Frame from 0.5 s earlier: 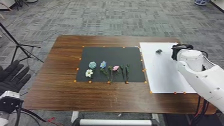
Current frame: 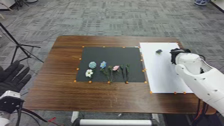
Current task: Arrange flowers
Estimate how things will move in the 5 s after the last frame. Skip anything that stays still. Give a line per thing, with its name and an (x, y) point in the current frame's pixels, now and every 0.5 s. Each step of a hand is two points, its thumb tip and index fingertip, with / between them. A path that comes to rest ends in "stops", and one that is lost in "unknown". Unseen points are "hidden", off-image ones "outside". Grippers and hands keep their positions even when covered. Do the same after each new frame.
large cream-white flower: hidden hidden hidden (139, 52) (126, 61) (125, 62) (125, 64) stops
right hand: (173, 62)/(171, 55) (162, 58)/(160, 51) (151, 54)/(148, 47) (140, 55)/(136, 49) (126, 63)/(123, 58) (126, 64)/(121, 58) (127, 65)/(122, 58) (132, 64)/(125, 54) (152, 58)/(149, 46) (157, 56)/(155, 46) (157, 57)/(156, 48)

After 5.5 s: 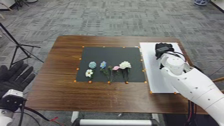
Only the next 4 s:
left hand: (5, 67)/(22, 61) (1, 65)/(20, 61) (0, 63)/(15, 56) (0, 63)/(16, 56) (0, 62)/(17, 56) (0, 63)/(17, 57) (0, 63)/(16, 58) (0, 62)/(12, 55) (0, 58)/(6, 50)
right hand: (158, 57)/(157, 50) (158, 57)/(156, 51) (152, 63)/(148, 58) (143, 69)/(139, 64) (135, 74)/(132, 68) (134, 75)/(132, 68) (136, 73)/(133, 65) (165, 45)/(153, 36) (177, 44)/(162, 37)

